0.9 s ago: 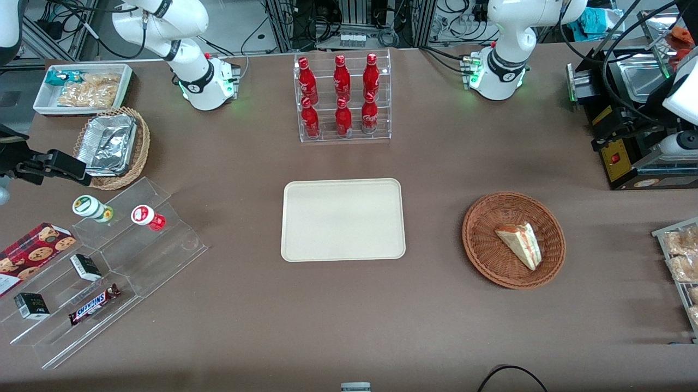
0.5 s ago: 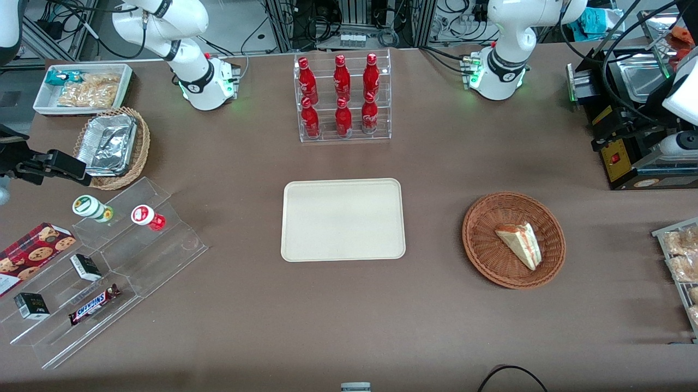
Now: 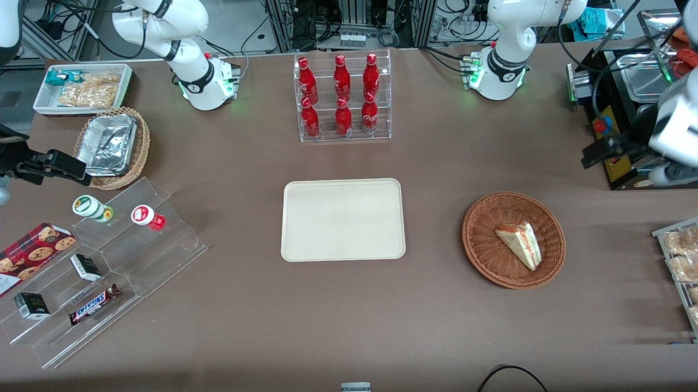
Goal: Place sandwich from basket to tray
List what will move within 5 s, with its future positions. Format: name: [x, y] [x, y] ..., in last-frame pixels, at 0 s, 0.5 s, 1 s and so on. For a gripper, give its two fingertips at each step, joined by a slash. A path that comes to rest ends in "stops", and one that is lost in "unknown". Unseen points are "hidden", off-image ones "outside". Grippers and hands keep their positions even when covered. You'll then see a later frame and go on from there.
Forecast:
triangular sandwich: [521, 243] [521, 243] [521, 243] [520, 242] [519, 241] hidden [392, 234] [349, 221] [344, 218] stops
gripper: [585, 166]/[627, 157] [543, 227]/[574, 210] [523, 251]/[545, 229] [513, 248]/[532, 228] [519, 243]/[527, 235] [470, 233]/[478, 228] [381, 220]/[391, 217] [344, 208]/[353, 208] [340, 210]/[353, 210] [336, 220]/[369, 218] [439, 200]/[477, 197]

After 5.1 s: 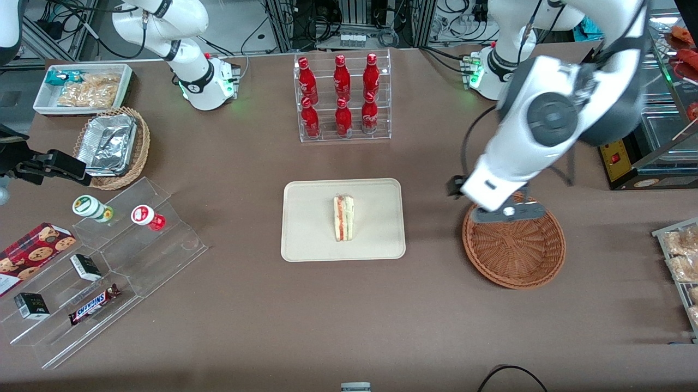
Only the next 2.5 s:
gripper: [457, 196]/[496, 192] [535, 171]/[576, 168] [560, 171]/[602, 165] [567, 165]/[610, 160] [565, 165]/[609, 159] [567, 157]/[612, 154]

